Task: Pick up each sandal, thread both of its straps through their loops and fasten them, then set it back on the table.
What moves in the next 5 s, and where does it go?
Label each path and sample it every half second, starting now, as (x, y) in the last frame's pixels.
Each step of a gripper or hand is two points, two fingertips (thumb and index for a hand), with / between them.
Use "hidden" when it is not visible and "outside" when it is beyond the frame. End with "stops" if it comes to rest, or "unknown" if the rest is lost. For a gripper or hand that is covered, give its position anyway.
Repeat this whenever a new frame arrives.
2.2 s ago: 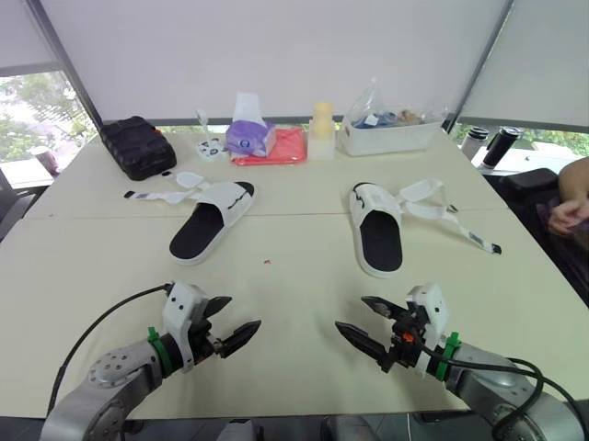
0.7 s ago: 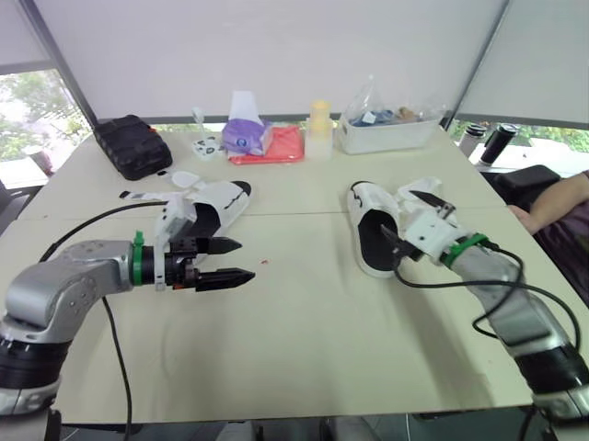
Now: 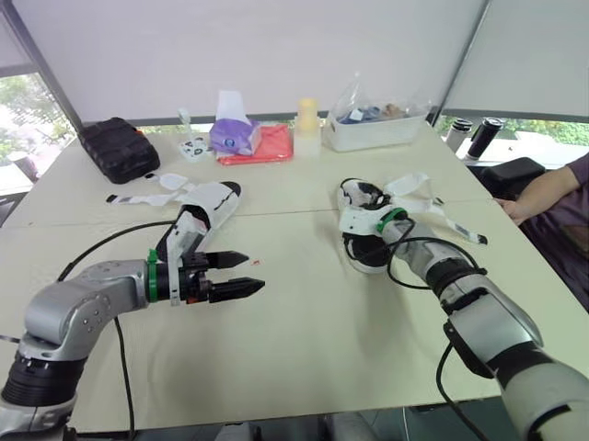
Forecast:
white and black sandal: (366, 225) (355, 235) (345, 282) (354, 307) (371, 305) (356, 304) (331, 308) (325, 311) (326, 311) (329, 312) (331, 312)
left gripper: (249, 258)/(266, 283) (246, 256)/(263, 280) (246, 249)/(263, 271) (253, 251)/(266, 269) (263, 257)/(269, 270) (275, 263)/(277, 268) (273, 283)/(275, 286) (269, 303)/(270, 307) (270, 312)/(270, 317) (275, 306)/(275, 311) (277, 302)/(277, 307)
right gripper: (361, 184)/(348, 197) (339, 207)/(340, 217) (322, 271)/(327, 278) (333, 292)/(338, 300) (356, 268)/(359, 283) (339, 261)/(343, 279) (309, 275)/(317, 287) (324, 265)/(331, 285) (354, 239)/(357, 272) (351, 219)/(347, 251) (359, 214)/(347, 240)
person's hand: (493, 199)/(503, 219) (493, 198)/(503, 218) (492, 196)/(502, 215) (492, 196)/(502, 214) (494, 197)/(504, 215) (494, 198)/(504, 214) (496, 199)/(505, 214) (495, 201)/(504, 216) (494, 204)/(502, 218) (502, 209)/(510, 224) (506, 211)/(514, 227)

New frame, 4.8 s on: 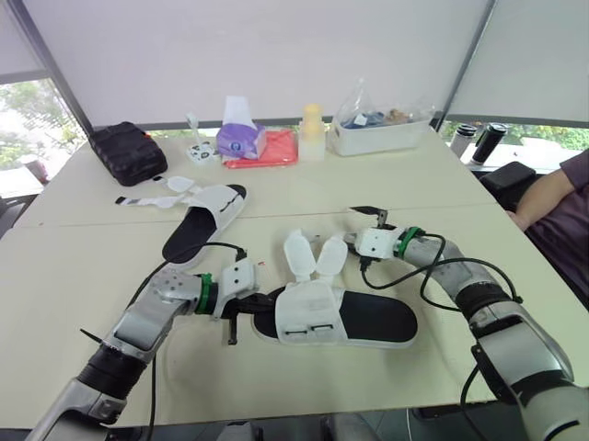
right gripper: (349, 208)/(341, 239) (373, 224)/(355, 243) (352, 220)/(362, 239) (330, 218)/(339, 244) (339, 209)/(341, 239) (331, 202)/(337, 220) (326, 223)/(331, 235) (322, 261)/(325, 270) (322, 279)/(325, 283) (382, 230)/(370, 264) (373, 272)/(365, 294)

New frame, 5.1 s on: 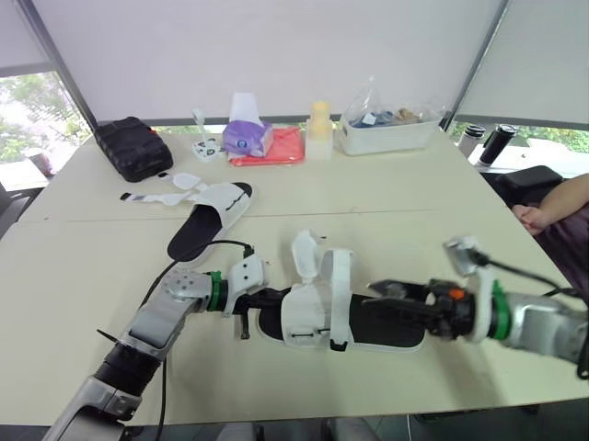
right gripper: (366, 286)/(361, 302) (334, 318)/(340, 307) (325, 302)/(328, 301) (327, 290)/(330, 291) (331, 301)/(334, 301) (332, 310)/(334, 309) (333, 324)/(337, 312) (342, 349)/(348, 323) (339, 376)/(348, 351) (327, 383)/(339, 365) (329, 421)/(334, 415)

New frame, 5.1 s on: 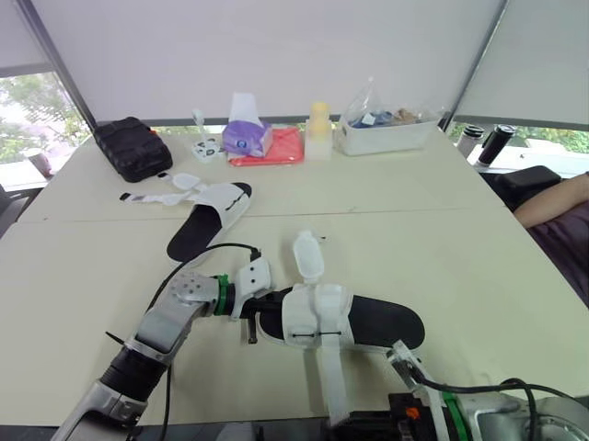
left gripper: (288, 302)/(288, 307) (291, 304)/(291, 309) (293, 303)/(293, 308) (294, 302)/(294, 307) (295, 302)/(295, 307) (297, 302)/(297, 307) stops
right gripper: (329, 428)/(333, 424) outside outside (325, 266)/(329, 269) (344, 256)/(357, 249) (323, 299)/(334, 279) (320, 285)/(330, 268) (321, 276)/(328, 266) (322, 268)/(327, 264) (325, 264)/(329, 264) (333, 267)/(336, 268)

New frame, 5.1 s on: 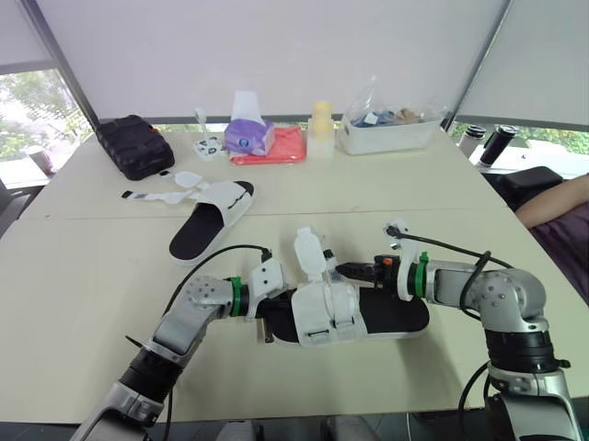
right gripper: (335, 267)/(338, 268) (340, 274)/(344, 274) (344, 236)/(348, 237) (320, 222)/(329, 230) (294, 217)/(308, 232) (299, 221)/(305, 227) (298, 224)/(302, 226) (303, 242)/(305, 245) (309, 265)/(311, 269) (319, 300)/(324, 293) (329, 334)/(337, 317)

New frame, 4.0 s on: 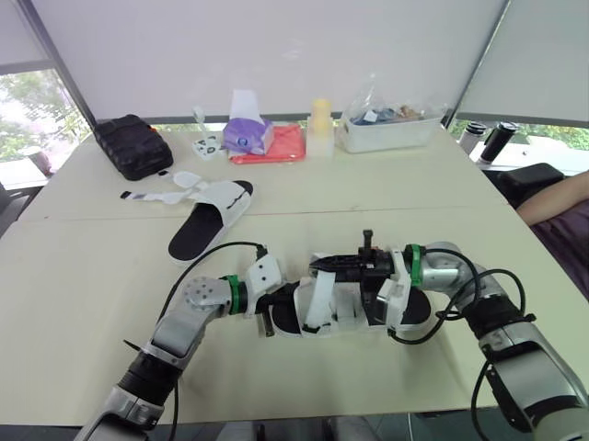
right gripper: (309, 265)/(311, 269) (319, 300)/(324, 293) (329, 334)/(337, 317) (339, 369)/(350, 341) (325, 351)/(333, 337) (315, 313)/(319, 312) (324, 290)/(328, 290) (321, 292)/(324, 292) (315, 291)/(319, 291) (310, 290)/(313, 290) (310, 298)/(314, 297)

